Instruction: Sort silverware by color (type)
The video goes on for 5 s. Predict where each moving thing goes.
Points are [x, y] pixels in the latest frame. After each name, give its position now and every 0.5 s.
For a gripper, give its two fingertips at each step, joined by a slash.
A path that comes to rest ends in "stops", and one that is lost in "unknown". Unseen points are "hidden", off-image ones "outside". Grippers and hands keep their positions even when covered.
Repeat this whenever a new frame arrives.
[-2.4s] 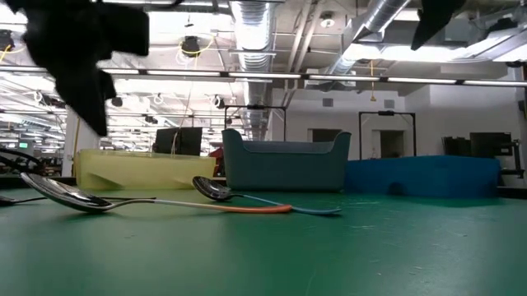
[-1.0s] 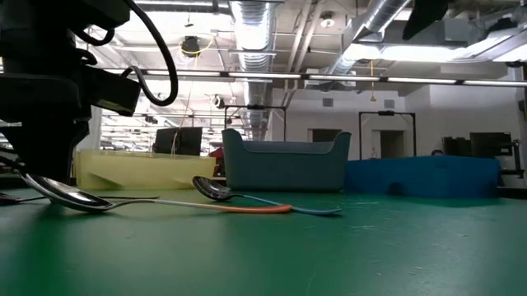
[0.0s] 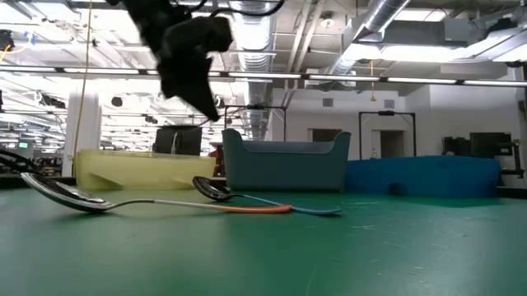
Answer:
dark-handled metal spoon: [194, 124] [238, 78] [282, 32] hidden hidden hidden hidden hidden [254, 23] [246, 34] [246, 36]
robot's left gripper: [216, 123]/[216, 123] [260, 86]/[260, 86] [295, 15]/[295, 15] outside outside outside outside outside [257, 2]/[257, 2] [246, 22]/[246, 22] [248, 19]/[248, 19]
robot's right gripper: outside outside outside outside outside outside outside outside [268, 2]/[269, 15] [261, 12]/[262, 24] outside/[252, 8]

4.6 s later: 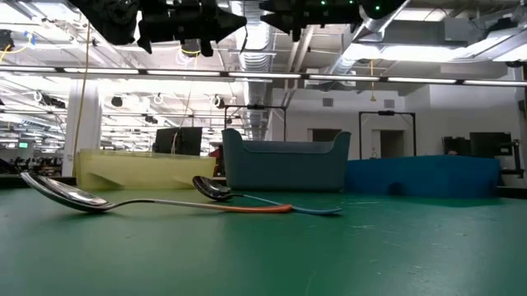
dark-handled metal spoon: [245, 36] [246, 35] [250, 34] [251, 34] [252, 34] [256, 46] [275, 70] [282, 104] [284, 133] hidden hidden
robot's left gripper: [246, 20]/[246, 20] [249, 19]/[249, 19] [253, 16]/[253, 16] [254, 14]/[254, 14] [254, 14]/[254, 14] [254, 42]/[255, 36] [252, 49]/[255, 42] [251, 32]/[254, 24] [230, 37]/[234, 31] [227, 45]/[231, 39] [223, 40]/[227, 34]
robot's right gripper: [259, 8]/[260, 21] outside/[251, 4] outside/[247, 2] outside/[244, 4] [245, 8]/[245, 9] [248, 20]/[248, 20] [263, 49]/[263, 49] [269, 89]/[269, 89] [267, 126]/[268, 126] [273, 139]/[275, 140] [272, 111]/[276, 113]

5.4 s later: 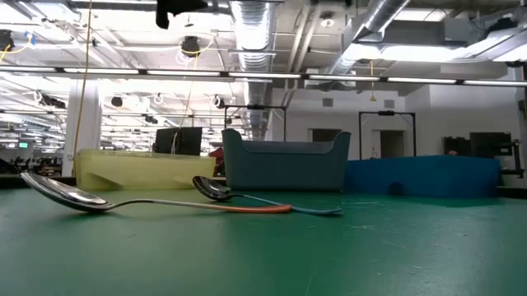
robot's left gripper: [208, 6]/outside outside outside outside outside outside [132, 1]/outside [148, 15]/outside [173, 71]/[173, 58] [194, 95]/[197, 83] [198, 147]/[204, 137]
robot's right gripper: [299, 5]/[302, 11] outside outside outside outside outside outside outside [315, 34]/[316, 55] [333, 80]/[335, 97] [346, 98]/[351, 112]

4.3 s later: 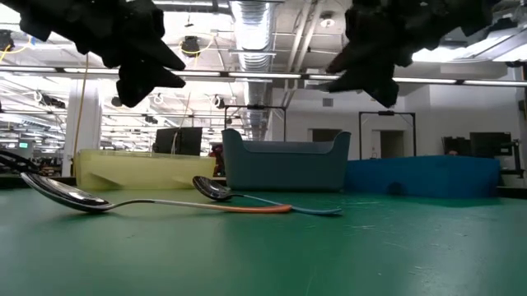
robot's left gripper: [185, 83]/[185, 69] [199, 126]/[203, 116] [203, 152]/[209, 142] [199, 152]/[204, 141] [198, 152]/[203, 143] [202, 151]/[205, 143] [208, 146]/[214, 136] [208, 143]/[205, 135] [205, 135]/[194, 128] [221, 83]/[219, 71] [233, 50]/[239, 27]
robot's right gripper: [324, 68]/[326, 86] [345, 95]/[348, 110] [351, 104]/[355, 116] [356, 110]/[360, 122] [356, 110]/[360, 122] [355, 110]/[360, 122] [324, 58]/[329, 76] [329, 86]/[335, 100] [327, 81]/[333, 97] [310, 49]/[314, 67] [314, 47]/[315, 64]

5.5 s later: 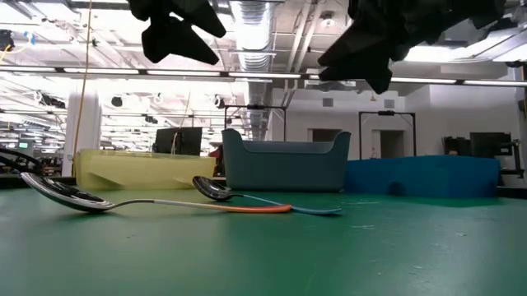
robot's left gripper: [217, 61]/[224, 37] [203, 89]/[212, 73] [185, 94]/[190, 79] [190, 89]/[199, 78] [195, 84]/[207, 73] [197, 82]/[209, 71] stops
robot's right gripper: [318, 60]/[319, 75] [327, 84]/[329, 96] [328, 86]/[330, 97] [329, 86]/[331, 98] [325, 109]/[328, 119] [322, 101]/[325, 112] stops

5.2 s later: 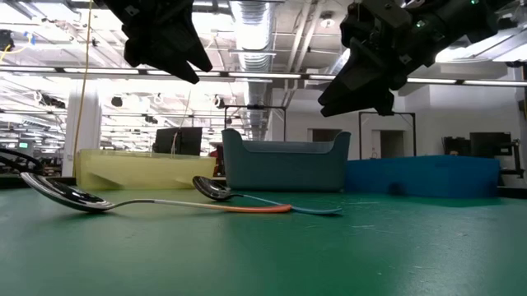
robot's left gripper: [198, 81]/[210, 71] [198, 81]/[210, 70] [192, 35]/[204, 18] [155, 19]/[162, 2] [130, 18]/[134, 1] [112, 19]/[110, 2] [95, 38]/[91, 19] [97, 40]/[93, 21] [110, 29]/[105, 6] [114, 40]/[109, 16] [114, 42]/[109, 18]
robot's right gripper: [319, 102]/[322, 113] [319, 112]/[322, 122] [297, 79]/[299, 92] [280, 38]/[281, 53] [253, 12]/[256, 27] [222, 54]/[231, 62] [226, 62]/[239, 74] [234, 113]/[247, 118] [235, 114]/[249, 119] [241, 157]/[255, 157] [233, 201]/[248, 198]

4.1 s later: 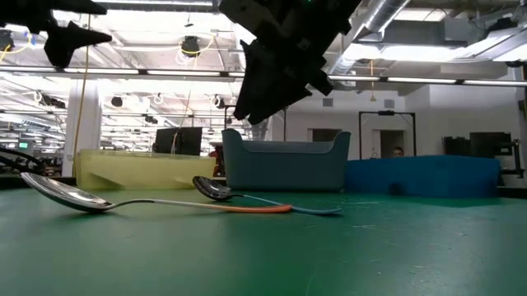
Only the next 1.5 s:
robot's right gripper: [234, 116]/[249, 121] [236, 168]/[251, 167] [238, 209]/[253, 206] [253, 215]/[255, 215]

